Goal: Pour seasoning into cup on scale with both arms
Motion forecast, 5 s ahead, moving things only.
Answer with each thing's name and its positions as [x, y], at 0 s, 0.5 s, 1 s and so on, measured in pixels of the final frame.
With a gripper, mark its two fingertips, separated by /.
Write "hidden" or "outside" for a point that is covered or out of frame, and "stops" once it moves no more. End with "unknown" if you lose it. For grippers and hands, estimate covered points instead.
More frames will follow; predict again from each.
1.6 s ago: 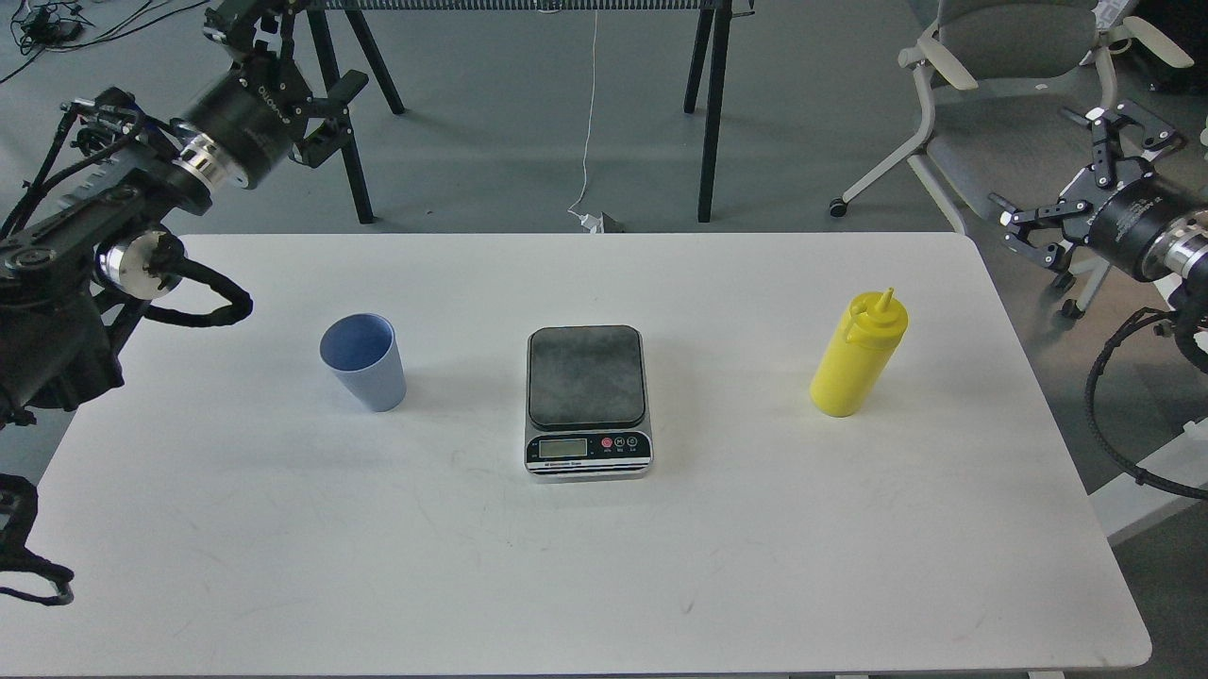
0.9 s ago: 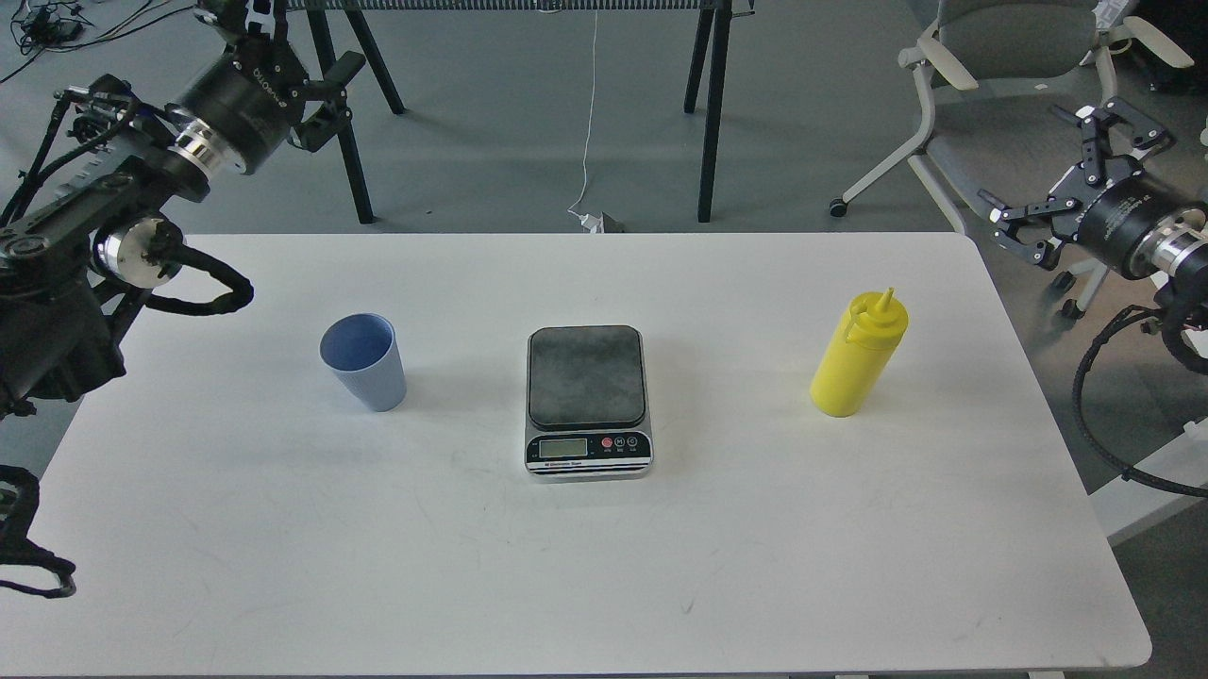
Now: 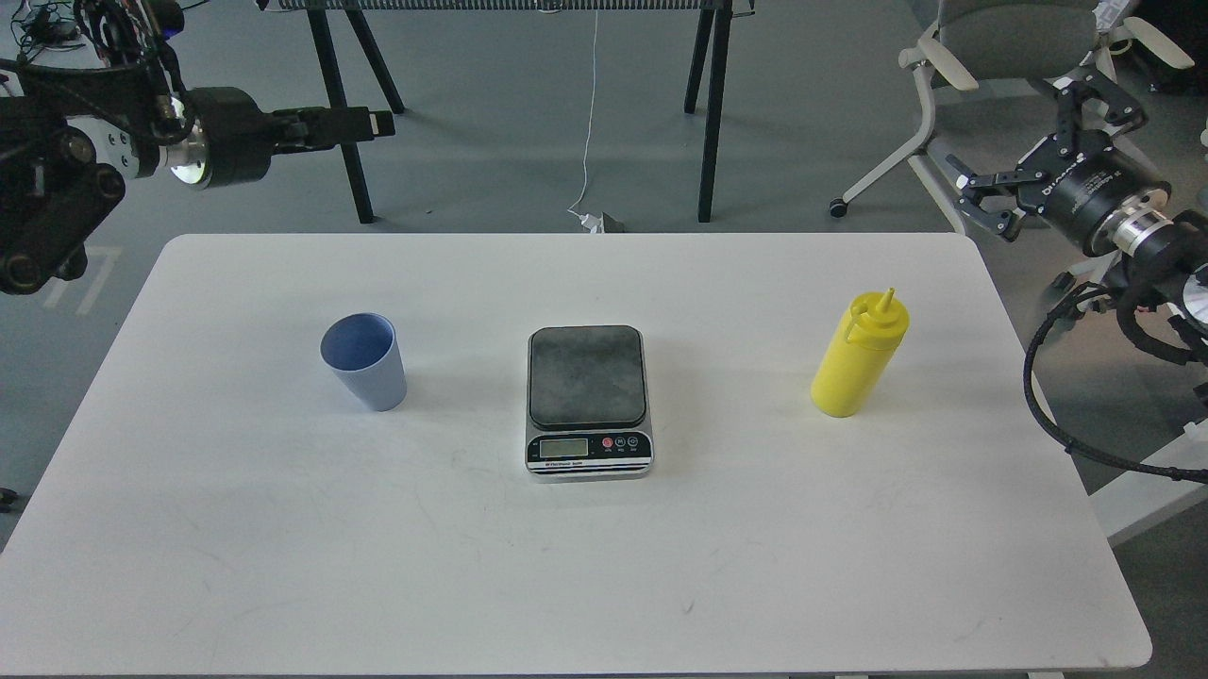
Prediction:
blue plastic cup: [364, 362] [364, 362] [364, 362] [364, 362] [364, 362] [364, 362] [364, 362] [365, 361] [363, 353] [472, 314] [566, 287]
robot's left gripper: [398, 146]/[336, 139] [355, 264]/[303, 209] [361, 298]/[312, 247] [377, 333]/[330, 285] [373, 352]/[331, 310] [369, 346]/[337, 315] [355, 354]/[329, 331] [351, 342]/[347, 338] [349, 331]/[348, 330] [401, 257]/[399, 256] [567, 269]/[564, 266]

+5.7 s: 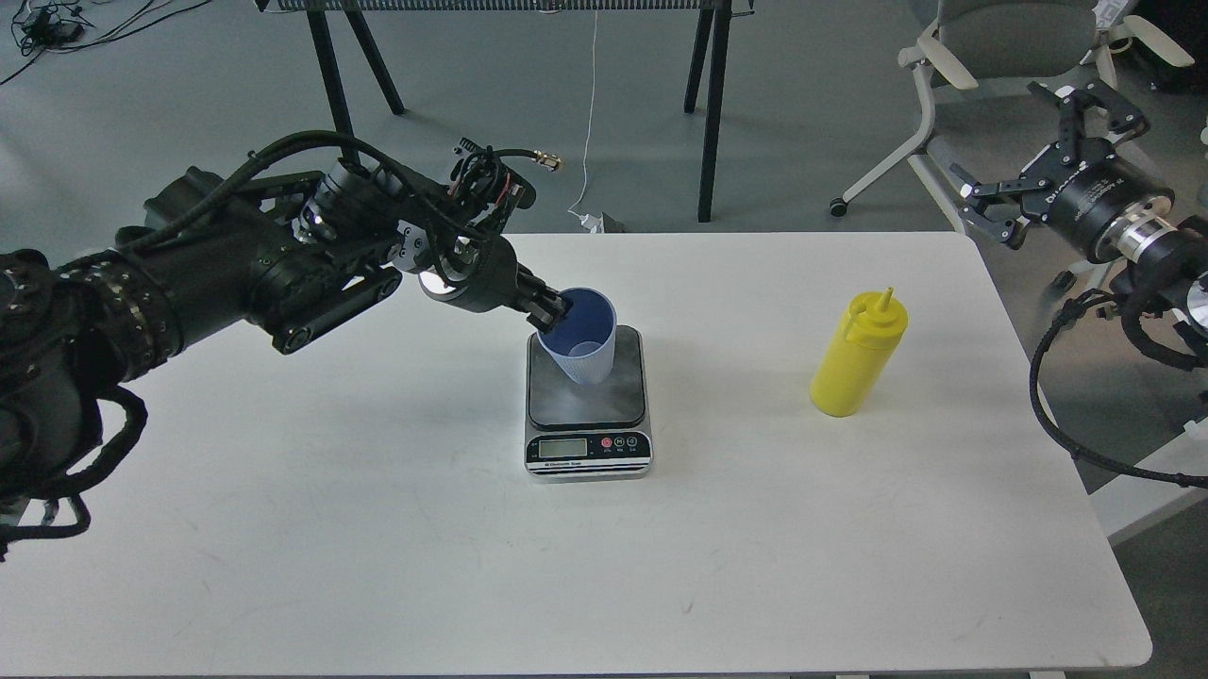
robot's left gripper: [568, 314]/[565, 310] [578, 327]/[566, 316] [602, 334]/[558, 298] [633, 159]/[570, 156] outside outside outside outside outside/[206, 1] stops
robot's right gripper: [1036, 87]/[962, 160] [1036, 88]/[962, 161] [1035, 88]/[961, 162] [1038, 72]/[963, 147] outside/[1155, 112] outside [1092, 364]/[1009, 406] [986, 376]/[913, 419] [949, 369]/[878, 406] [900, 367]/[833, 403] [898, 333]/[830, 369]

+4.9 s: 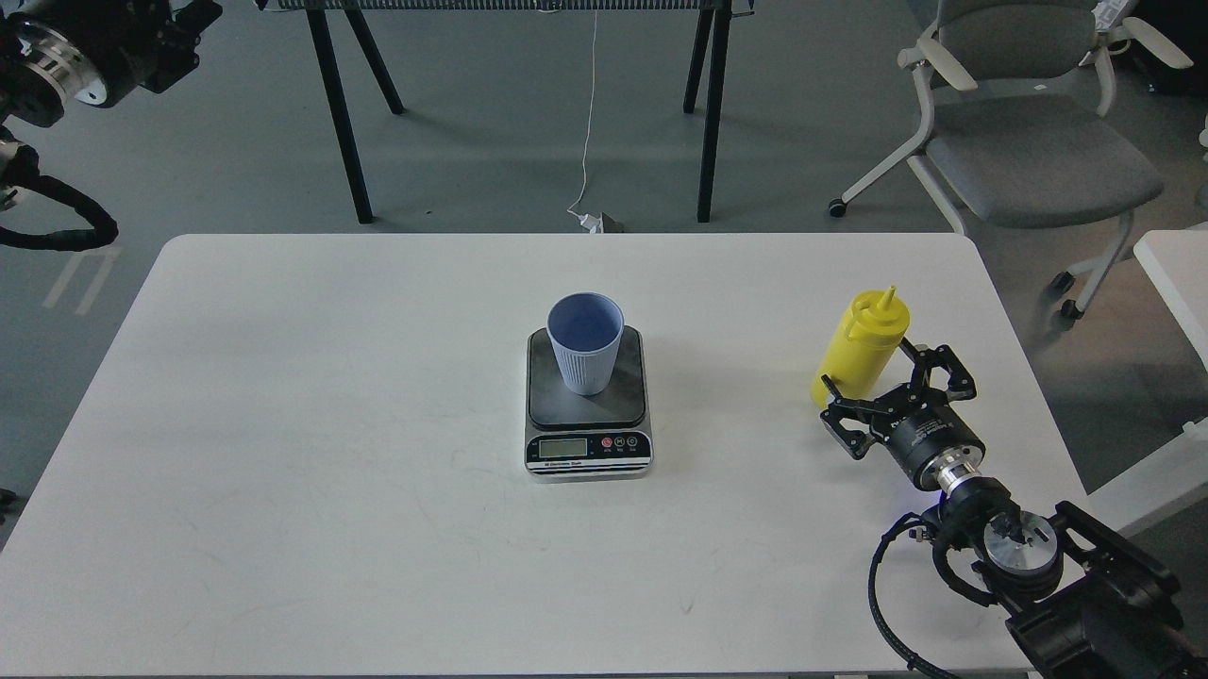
yellow squeeze bottle: [861, 353] [855, 348] [850, 338] [806, 265] [719, 141] [654, 115] [623, 137] [644, 147] [656, 150] [650, 162] [643, 178]
robot's left gripper: outside/[212, 2] outside/[212, 1] outside/[212, 1] outside/[234, 1] outside outside stops
robot's right gripper: [899, 336]/[832, 373] [881, 334]/[817, 368] [856, 334]/[834, 345] [868, 177]/[848, 195] [732, 43]/[730, 71] [617, 128]/[632, 144] [608, 122]/[626, 133] [633, 128]/[652, 138] [646, 131]/[665, 141] [640, 142]/[658, 153] [621, 164]/[640, 175]

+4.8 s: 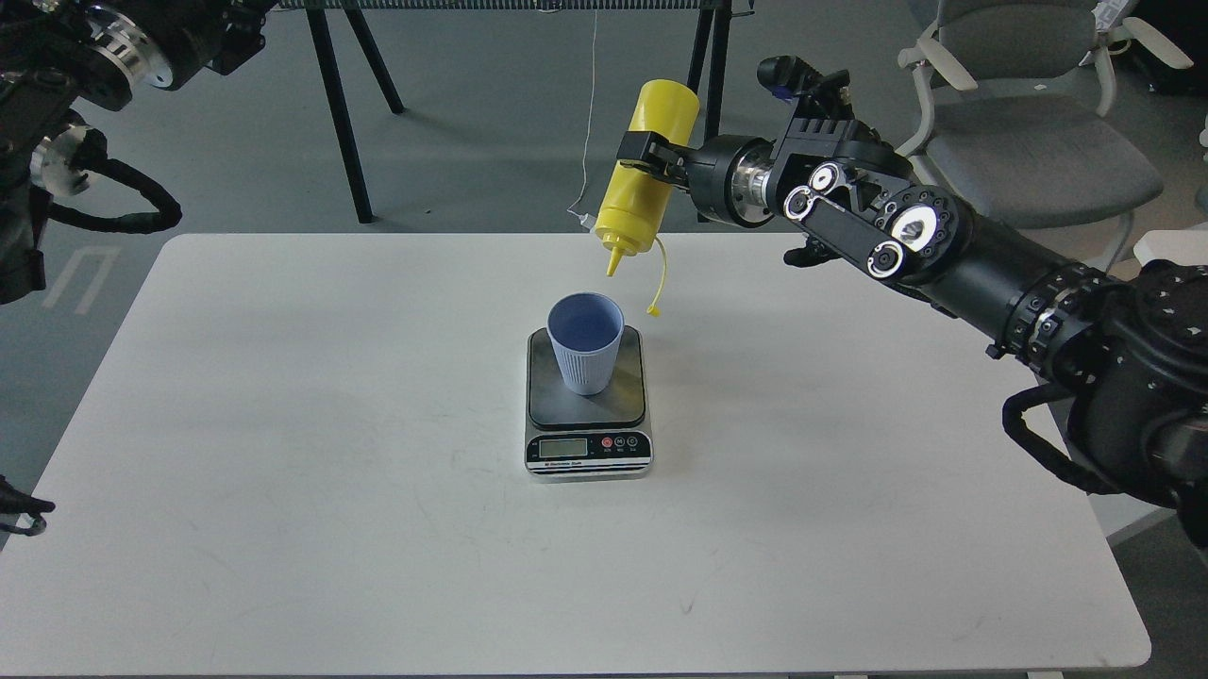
yellow squeeze bottle: [646, 172] [638, 192] [638, 198] [612, 126] [606, 2] hidden [1010, 234] [905, 296] [880, 313] [834, 326] [840, 335]
robot's left gripper: outside outside outside outside outside outside outside outside/[292, 3] outside/[298, 6] outside/[296, 20] outside/[298, 21]
robot's right gripper: [630, 158]/[649, 168] [623, 175]/[642, 187] [625, 183]/[643, 194] [623, 160]/[640, 174] outside outside [1041, 211]/[1012, 218] [888, 295]/[863, 299] [890, 308]/[864, 313] [841, 318]/[812, 324] [855, 327]/[814, 336]

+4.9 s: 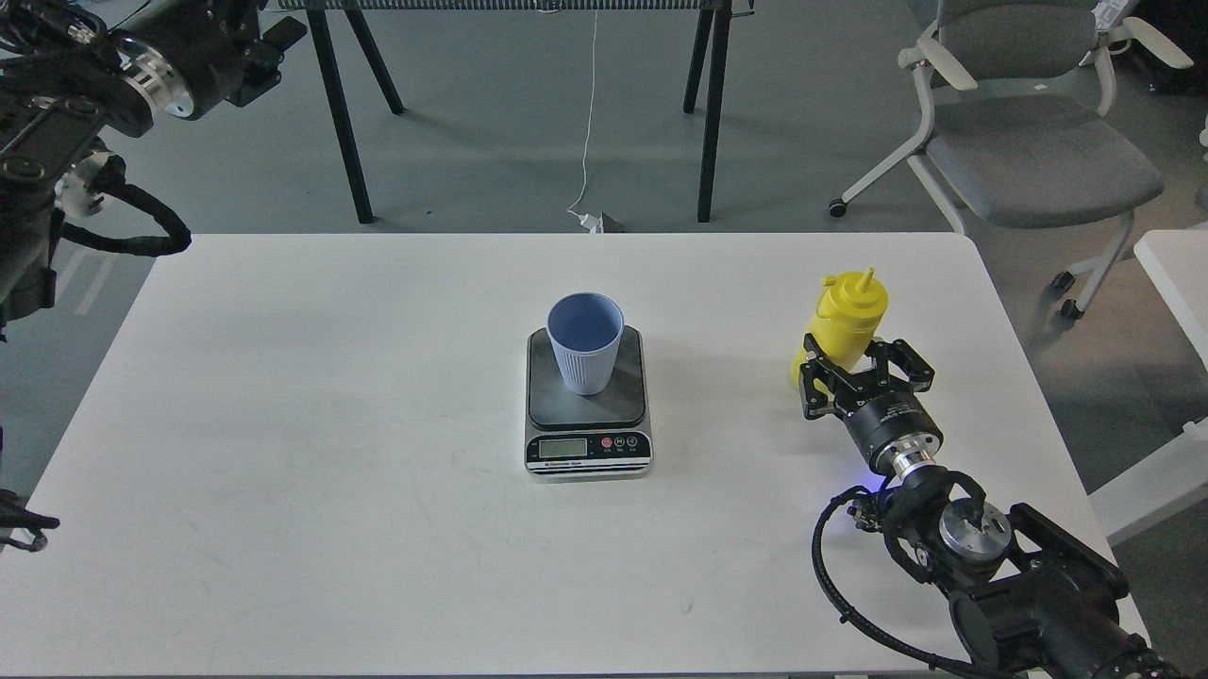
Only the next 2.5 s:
robot's left gripper: outside/[299, 21] outside/[297, 21] outside/[300, 20] outside/[285, 13] outside/[304, 1] outside
robot's right gripper: [852, 326]/[816, 333] [877, 332]/[807, 347] [892, 350]/[821, 371] [955, 419]/[881, 451] outside/[1148, 303] [1133, 68]/[1044, 142]

